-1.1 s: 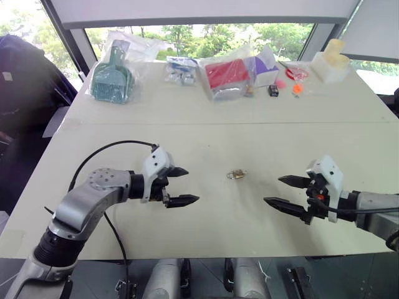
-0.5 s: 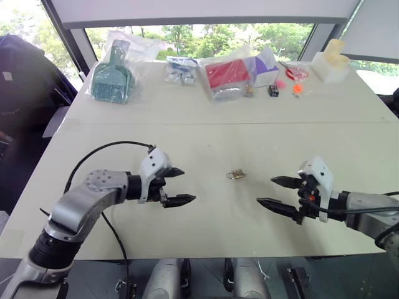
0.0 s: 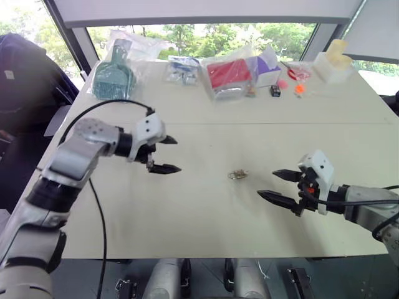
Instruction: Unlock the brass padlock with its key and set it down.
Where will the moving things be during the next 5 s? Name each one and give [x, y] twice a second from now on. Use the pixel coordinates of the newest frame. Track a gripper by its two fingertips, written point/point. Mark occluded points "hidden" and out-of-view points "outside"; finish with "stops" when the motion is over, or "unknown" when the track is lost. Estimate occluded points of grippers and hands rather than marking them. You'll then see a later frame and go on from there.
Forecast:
brass padlock: [237, 174] [239, 175] [240, 175] [241, 163] [242, 143] [241, 128] [240, 126] [242, 123] [243, 118] [246, 114] [248, 112]
small silver key: [246, 173] [248, 173] [249, 174] [251, 162] [253, 142] [254, 127] [253, 126] [255, 123] [256, 117] [259, 113] [262, 111]
left gripper: [178, 143]/[182, 169] [224, 148]/[226, 171] [240, 162]/[244, 183] [242, 155]/[244, 172] [243, 136]/[243, 150] [244, 122]/[242, 134] [244, 121]/[243, 133] [245, 117]/[245, 130] [247, 111]/[246, 124] [250, 107]/[249, 120] [253, 104]/[251, 118]
right gripper: [272, 173]/[257, 191] [276, 170]/[258, 188] [278, 170]/[259, 185] [272, 159]/[253, 171] [261, 144]/[245, 149] [251, 132]/[240, 133] [248, 122]/[246, 124] [252, 119]/[251, 121] [254, 112]/[253, 114] [257, 107]/[256, 109] [258, 105]/[255, 108]

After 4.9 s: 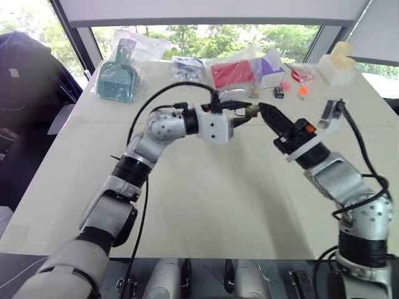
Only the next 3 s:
brass padlock: [247, 111] [251, 113] [252, 117] [250, 128] [250, 129] [244, 132] [239, 135]
small silver key: [262, 110] [265, 112] [267, 116] [265, 127] [265, 128] [259, 132] [254, 136]
left gripper: [252, 104]/[251, 118] [255, 106]/[252, 121] [257, 110]/[254, 125] [247, 99]/[246, 138] [237, 97]/[242, 132] [238, 94]/[242, 129] [236, 89]/[242, 123]
right gripper: [260, 103]/[258, 105] [248, 115]/[245, 117] [251, 113]/[249, 119] [249, 125]/[247, 128] [248, 125]/[247, 129] [243, 130]/[241, 134] [238, 134]/[235, 137]

